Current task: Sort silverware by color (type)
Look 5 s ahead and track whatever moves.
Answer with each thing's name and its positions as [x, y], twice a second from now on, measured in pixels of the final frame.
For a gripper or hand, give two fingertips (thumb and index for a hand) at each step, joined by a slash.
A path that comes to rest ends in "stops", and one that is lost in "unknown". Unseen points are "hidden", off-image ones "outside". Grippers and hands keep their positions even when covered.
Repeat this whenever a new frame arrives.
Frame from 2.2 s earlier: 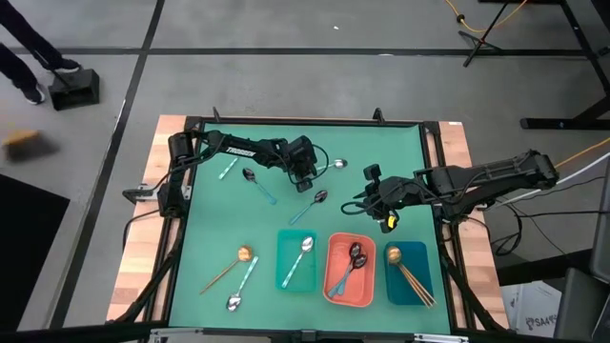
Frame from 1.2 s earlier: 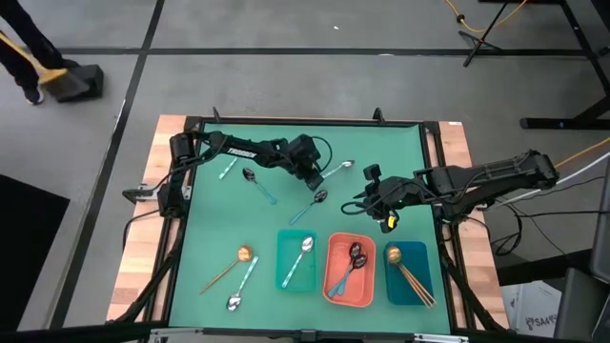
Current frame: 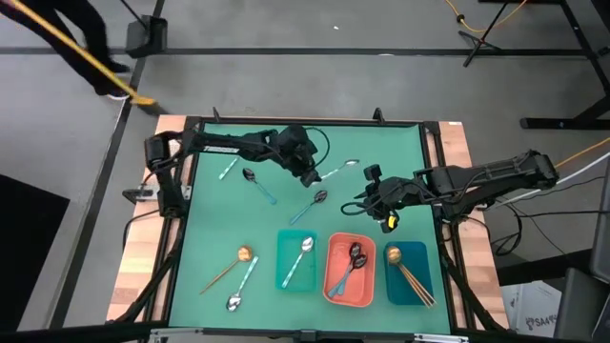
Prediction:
silver spoon with green patterned handle: [337, 171] [321, 197] [307, 220] [296, 238] [306, 259] [303, 260] stops
robot's left gripper: [321, 180]/[321, 181] [296, 196]/[297, 197] [286, 237]/[287, 238] [280, 255]/[281, 256] [291, 276]/[292, 277] [284, 281]/[286, 281] [282, 275]/[283, 275] [286, 268]/[287, 269] stops

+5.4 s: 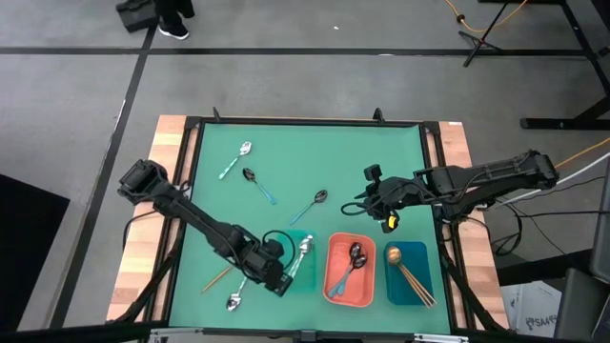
silver spoon with green patterned handle: [241, 285] [241, 285] [241, 285] [241, 285] [241, 285] [241, 285] [240, 284] [243, 280] [252, 272] [274, 260] [300, 258]
robot's left gripper: [274, 283]/[279, 287] [260, 290]/[265, 294] [240, 284]/[246, 289] [238, 279]/[243, 283] [242, 275]/[247, 279] [242, 275]/[248, 279] [244, 277]/[245, 278] [243, 277]/[243, 278] [253, 268]/[254, 268] [291, 255]/[291, 257] [307, 259]/[306, 261]

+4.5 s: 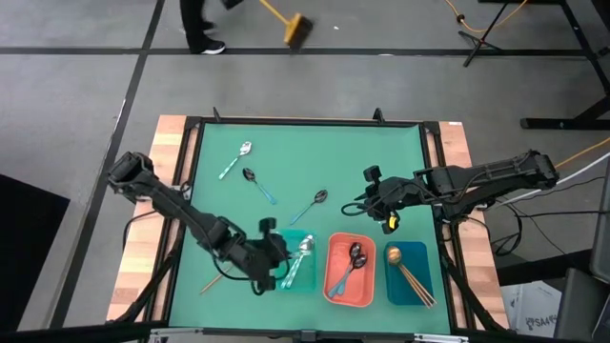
silver spoon with green patterned handle: [274, 260] [300, 258] [303, 260] [306, 261] [306, 263] [294, 262] stops
hand on the left: outside outside outside outside [370, 21]/[366, 28] outside [399, 11]/[393, 21] [411, 23]/[404, 32] [422, 22]/[416, 31] [433, 16]/[427, 27] [429, 3]/[424, 9]
hand on the right: outside outside outside outside outside [506, 13]/[510, 15] [510, 19]/[513, 21] stops
robot's left gripper: [291, 255]/[291, 257] [307, 259]/[306, 261] [306, 272]/[305, 272] [310, 266]/[309, 266] [311, 265]/[308, 267] [311, 266]/[308, 267] [311, 265]/[309, 267] [336, 249]/[334, 251] [341, 206]/[342, 209] [335, 191]/[336, 194] [302, 170]/[303, 173]

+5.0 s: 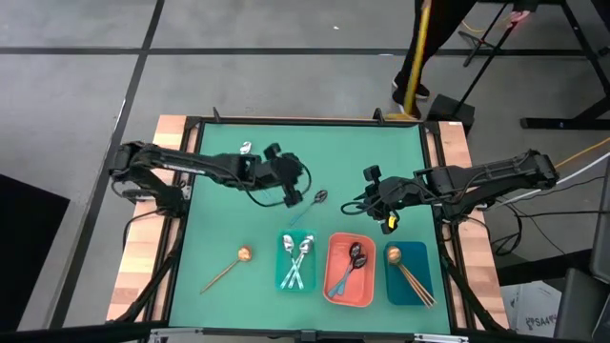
hand on the left: [429, 3]/[424, 9] [425, 28]/[417, 37] [423, 7]/[417, 16] [436, 13]/[430, 23] [436, 35]/[430, 46] [446, 24]/[441, 34] [454, 19]/[450, 29] [453, 42]/[448, 49] outside outside [413, 10]/[407, 21]
hand on the right: [508, 24]/[513, 26] [508, 22]/[513, 25] [508, 25]/[514, 28] [509, 22]/[515, 24] [511, 19]/[516, 21] [511, 21]/[517, 25] [512, 21]/[519, 26] [514, 14]/[521, 20] [481, 11]/[487, 18] [448, 8]/[452, 15] [457, 51]/[462, 58]
robot's left gripper: [302, 170]/[303, 173] [267, 170]/[269, 172] [258, 170]/[261, 170] [260, 173]/[262, 173] [259, 181]/[261, 181] stops

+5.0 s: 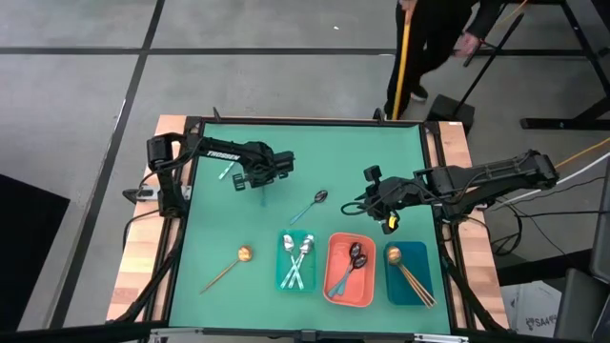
dark spoon with blue handle: [262, 184] [268, 179] [278, 174] [289, 169] [299, 164] [338, 188] [339, 235] [340, 258] [347, 266] stops
hand on the left: [413, 10]/[407, 21] [401, 50]/[395, 54] [403, 68]/[397, 72] [405, 85]/[400, 90] [407, 103]/[402, 108] [436, 89]/[430, 94] [437, 63]/[432, 73] [454, 72]/[449, 80] [468, 62]/[463, 68] [484, 67]/[478, 74] [530, 82]/[524, 90]
hand on the right: [457, 51]/[462, 58] [449, 108]/[453, 114] outside outside outside [490, 106]/[494, 113] [496, 34]/[499, 39] [498, 30]/[501, 33] [507, 27]/[511, 30] [517, 30]/[521, 31] [587, 6]/[593, 8]
robot's left gripper: [261, 183]/[263, 183] [265, 180]/[267, 180] [265, 177]/[265, 177] [273, 174]/[273, 174] [303, 172]/[303, 172] [341, 188]/[341, 188] [340, 240]/[340, 240] [344, 262]/[344, 262] [354, 270]/[354, 270] stops
robot's right gripper: [358, 206]/[356, 200] [358, 208]/[356, 202] [363, 208]/[361, 202] [365, 208]/[363, 202] [370, 208]/[367, 202] [374, 201]/[372, 195] stops

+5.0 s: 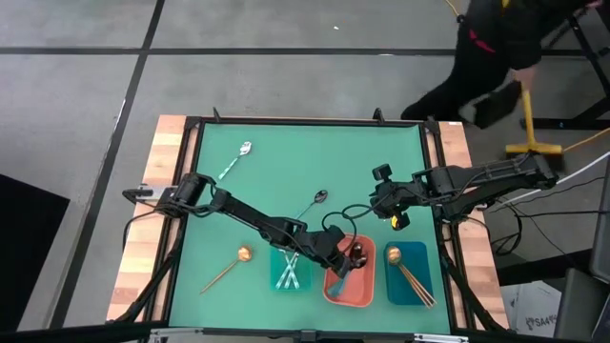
hand on the left: [530, 82]/[524, 90] [578, 87]/[569, 94] outside outside outside outside outside outside outside outside outside
robot's left gripper: [351, 267]/[352, 268] [351, 267]/[352, 267] [354, 267]/[355, 268] [347, 250]/[347, 252] [297, 197]/[298, 199] [269, 172]/[271, 175] [244, 156]/[249, 162] [238, 156]/[243, 159] [234, 159]/[239, 163] [236, 162]/[238, 163] [240, 163]/[241, 164]

